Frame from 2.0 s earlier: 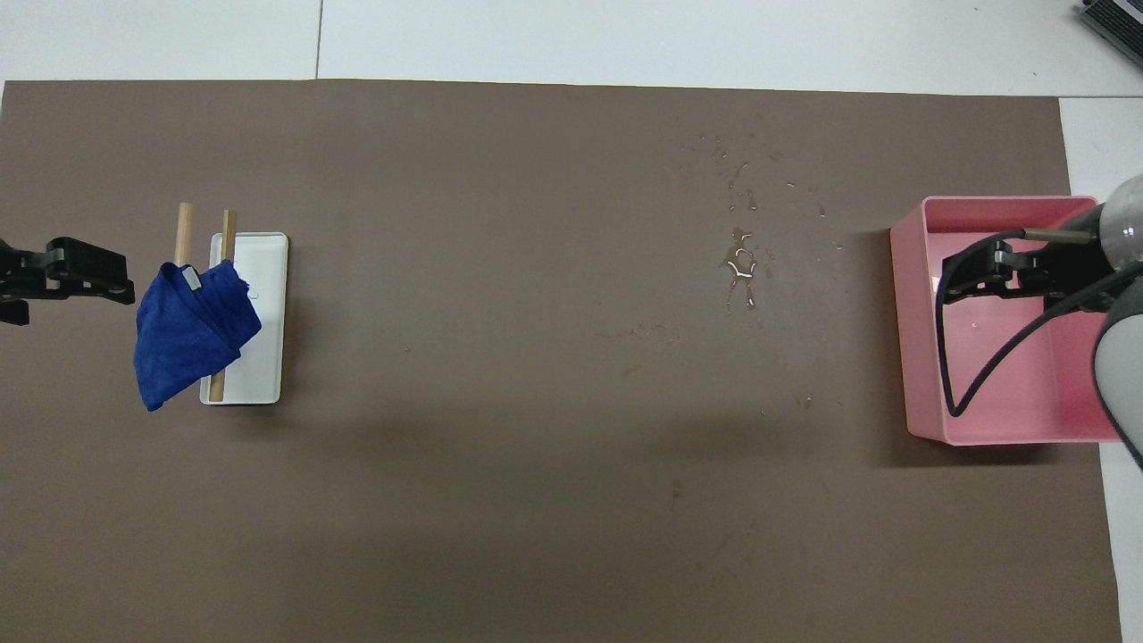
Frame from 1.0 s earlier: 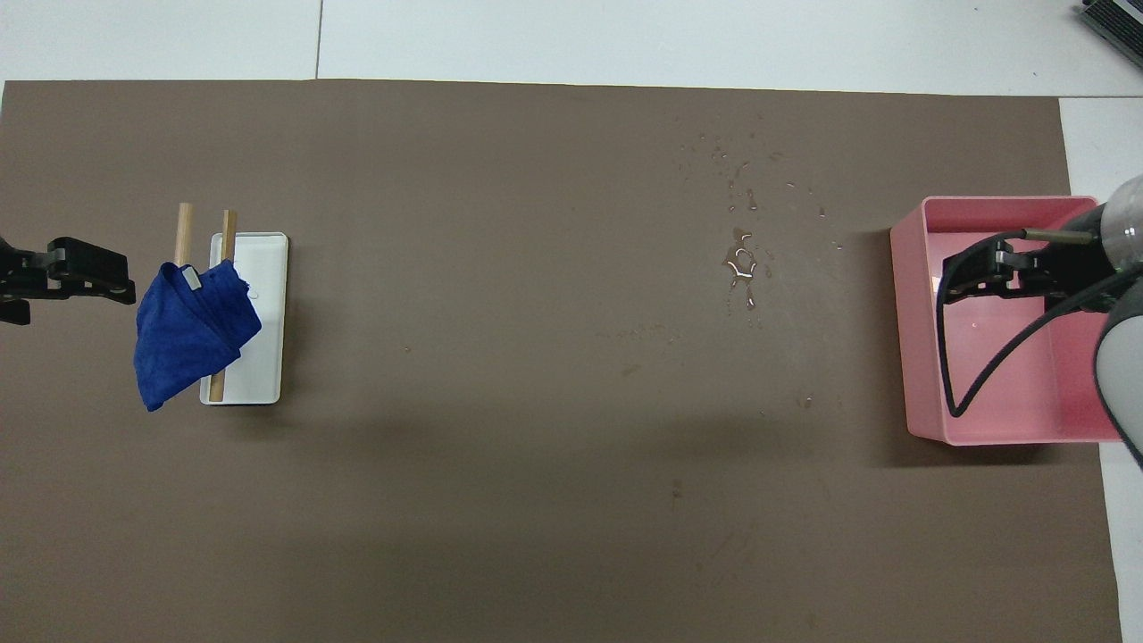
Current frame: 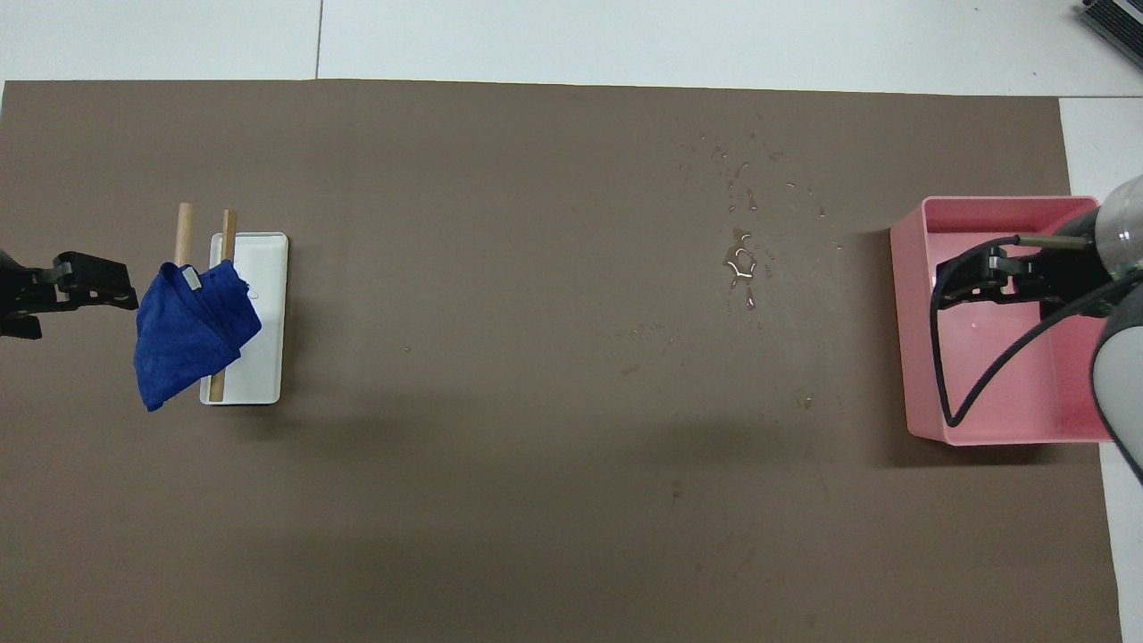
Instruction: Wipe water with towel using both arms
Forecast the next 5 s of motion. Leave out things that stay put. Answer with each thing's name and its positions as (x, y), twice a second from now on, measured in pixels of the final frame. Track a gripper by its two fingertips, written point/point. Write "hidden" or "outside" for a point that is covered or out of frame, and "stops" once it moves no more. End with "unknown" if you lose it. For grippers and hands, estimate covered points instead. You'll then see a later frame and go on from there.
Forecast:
blue towel: (191, 330) (191, 330) (191, 330) (194, 330) (191, 333) (175, 325) (157, 302) (212, 321) (363, 359) (495, 341) (576, 301)
robot's left gripper: (124, 298)/(35, 326) (158, 323)/(77, 341) (192, 318)/(118, 331) (196, 322)/(134, 333) (176, 329)/(155, 333) (150, 324)/(134, 328) (131, 299)/(116, 307) (185, 312)/(172, 324) (339, 348)/(328, 361) (458, 325)/(455, 342) (530, 295)/(534, 313)
robot's right gripper: (1042, 309)/(943, 298) (1045, 310)/(946, 298) (1045, 310)/(946, 298) (1044, 311)/(946, 299) (1042, 314)/(944, 302) (1041, 315)/(943, 304) (1018, 311)/(925, 295) (910, 304)/(829, 261) (798, 295)/(745, 216) (717, 305)/(685, 213) (662, 304)/(634, 215)

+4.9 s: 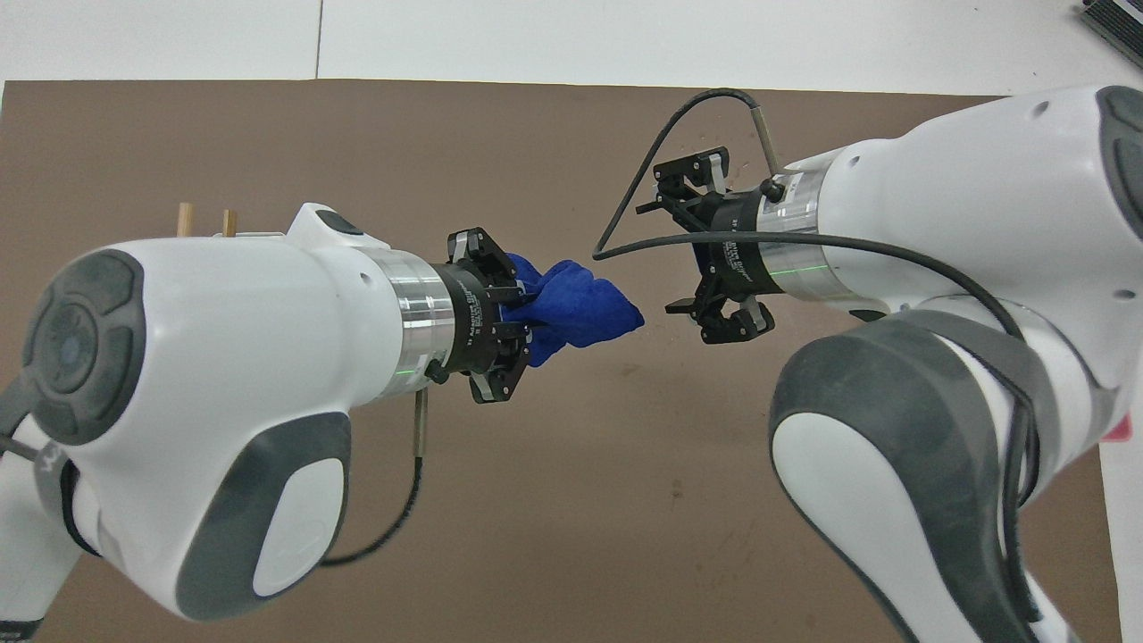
blue towel: (571, 307) (594, 281) (585, 289) (579, 288) (632, 254) (713, 177) (742, 153) (744, 166) (741, 218) (755, 282) (773, 302)
robot's left gripper: (516, 297)/(519, 315) (548, 270)/(556, 287) (552, 273)/(560, 290) (542, 257)/(560, 298) (437, 220)/(460, 315) (283, 205)/(279, 301) (154, 230)/(109, 311) (119, 284)/(38, 340) (115, 279)/(26, 321) (89, 291)/outside (106, 309)/(8, 314)
robot's right gripper: (674, 302)/(647, 212) (630, 324)/(599, 234) (606, 303)/(593, 266) (607, 289)/(600, 270) (692, 239)/(684, 222) (751, 160)/(745, 147) (777, 132)/(771, 121) (766, 159)/(760, 149) (771, 225)/(764, 216) (784, 284)/(776, 276) (800, 321)/(789, 314)

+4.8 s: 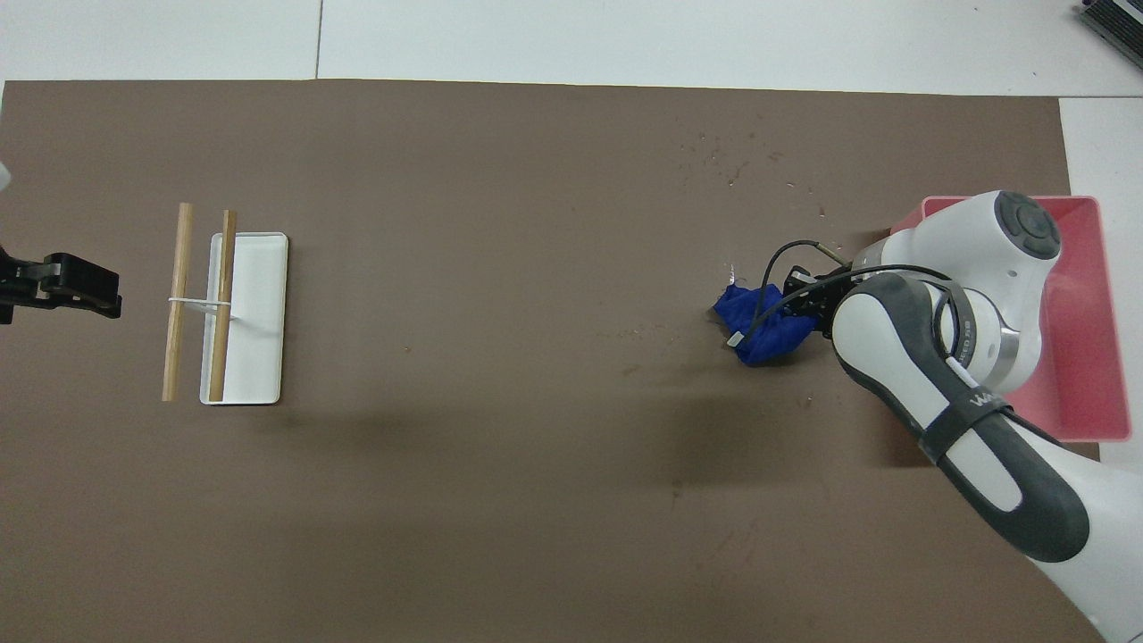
blue towel: (764, 323) (789, 262) (811, 161) (791, 146) (768, 138) (722, 162) (734, 252) (765, 337) (860, 357) (999, 339) (1049, 357)
robot's left gripper: (108, 306)/(9, 312) (96, 313)/outside (104, 315)/(7, 317) (122, 311)/(27, 312) (126, 309)/(30, 308) (129, 308)/(33, 308) (135, 308)/(39, 308) stops
robot's right gripper: (793, 325)/(783, 318) (817, 254)/(807, 246) (840, 142)/(831, 134) (828, 109)/(820, 100) (788, 132)/(781, 123) (735, 160)/(728, 151) (755, 252)/(746, 243) (779, 349)/(769, 342) (874, 338)/(861, 330) (1047, 320)/(1032, 311) (1085, 340)/(1071, 334)

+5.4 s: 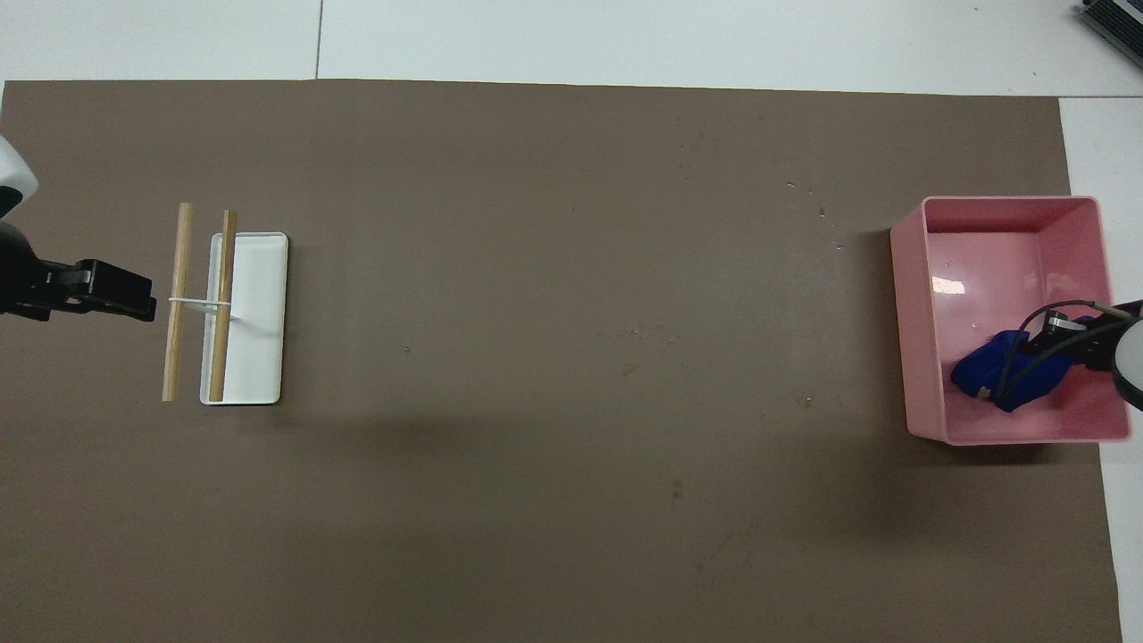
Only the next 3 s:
robot's left gripper: (141, 308)/(46, 308) (142, 307)/(46, 309) (145, 307)/(49, 309) (145, 307)/(49, 309) (155, 290)/(60, 296) stops
robot's right gripper: (1045, 356)/(1025, 347) (1095, 352)/(1029, 328) (1092, 310)/(1011, 298) (1060, 292)/(968, 278) (1073, 282)/(974, 266) (1068, 294)/(968, 278) (1064, 319)/(964, 304)

